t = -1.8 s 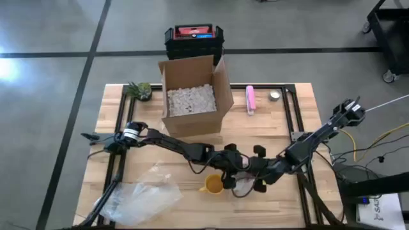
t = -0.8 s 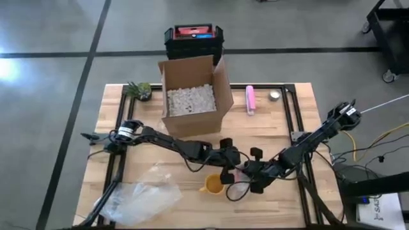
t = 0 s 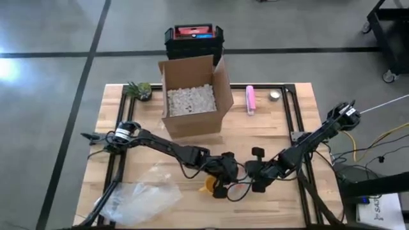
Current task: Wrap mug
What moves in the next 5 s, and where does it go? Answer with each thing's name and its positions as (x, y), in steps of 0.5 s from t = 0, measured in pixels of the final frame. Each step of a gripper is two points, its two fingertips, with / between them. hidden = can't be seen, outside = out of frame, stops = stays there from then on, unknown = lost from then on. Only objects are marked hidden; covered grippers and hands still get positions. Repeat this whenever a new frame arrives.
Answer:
bubble wrap sheet: (239, 180) (238, 177) (239, 176) (239, 174) stops
left gripper: (235, 183)/(238, 176) (236, 178)/(238, 176) (237, 176)/(238, 174) (238, 174)/(239, 171) (238, 173)/(239, 171) (238, 173)/(239, 170) (238, 172)/(240, 170) (241, 171)/(242, 168) stops

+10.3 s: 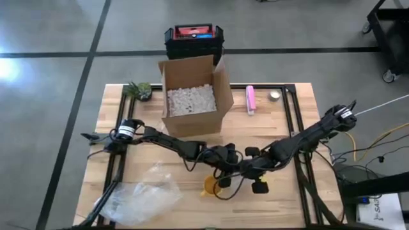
right gripper: (238, 174)/(238, 171) (237, 171)/(237, 169) (238, 171)/(238, 169) (238, 172)/(238, 169) (236, 172)/(236, 169) (238, 170)/(238, 168) (241, 167)/(241, 164) (238, 169)/(238, 167) (249, 162)/(249, 158) stops

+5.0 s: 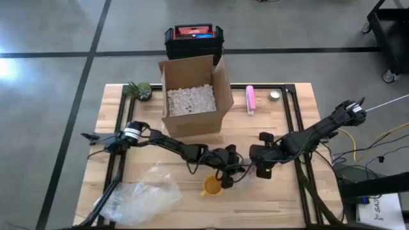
left gripper: (244, 172)/(245, 169) (244, 171)/(245, 169) (244, 171)/(245, 168) (244, 171)/(245, 168) (246, 170)/(246, 167) (246, 169)/(247, 167) (246, 169)/(247, 167) (246, 169)/(247, 167) (246, 169)/(247, 167) (247, 169)/(248, 165) (249, 168)/(250, 163)
right gripper: (249, 165)/(250, 156) (245, 168)/(245, 158) (252, 164)/(253, 154) (253, 177)/(254, 167) (244, 177)/(245, 167) (255, 168)/(257, 158) (261, 160)/(265, 151) (255, 163)/(257, 155) (250, 168)/(252, 159) (247, 170)/(249, 163) (247, 169)/(248, 165)

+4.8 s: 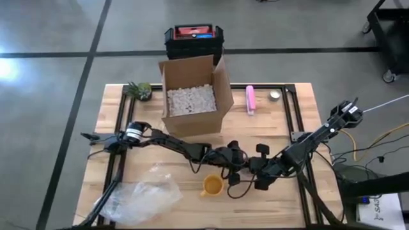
right gripper: (247, 170)/(248, 165) (247, 168)/(248, 164) (245, 168)/(246, 165) (240, 171)/(240, 169) (239, 171)/(240, 169) stops

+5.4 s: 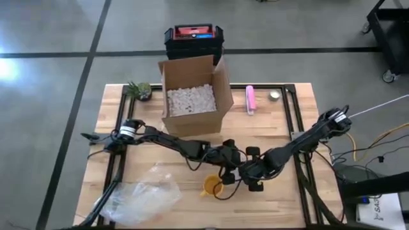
pink mug: (245, 169) (245, 169) (245, 169) (245, 169) (246, 170) (247, 171) (247, 171) (247, 168) (243, 160) (236, 143) (230, 126)
bubble wrap sheet: (243, 169) (244, 170) (244, 170) (243, 170) (244, 170) (244, 171) (244, 171) (244, 169) (239, 160) (230, 143) (224, 127)
left gripper: (245, 166)/(245, 164) (245, 166)/(245, 164) (245, 166)/(245, 164) (245, 166)/(245, 164) (245, 166)/(245, 164) (245, 166)/(245, 164) (245, 166)/(245, 164) (244, 165)/(244, 161) (234, 159)/(234, 153) (210, 146)/(210, 140) (188, 140)/(188, 136)
right gripper: (237, 172)/(237, 170) (242, 170)/(242, 167) (246, 168)/(246, 166) (241, 172)/(241, 169) (241, 172)/(241, 168) (250, 168)/(249, 161) (249, 175)/(247, 167) (247, 177)/(245, 170) (246, 169)/(245, 165) (247, 151)/(247, 147) (242, 135)/(242, 132)

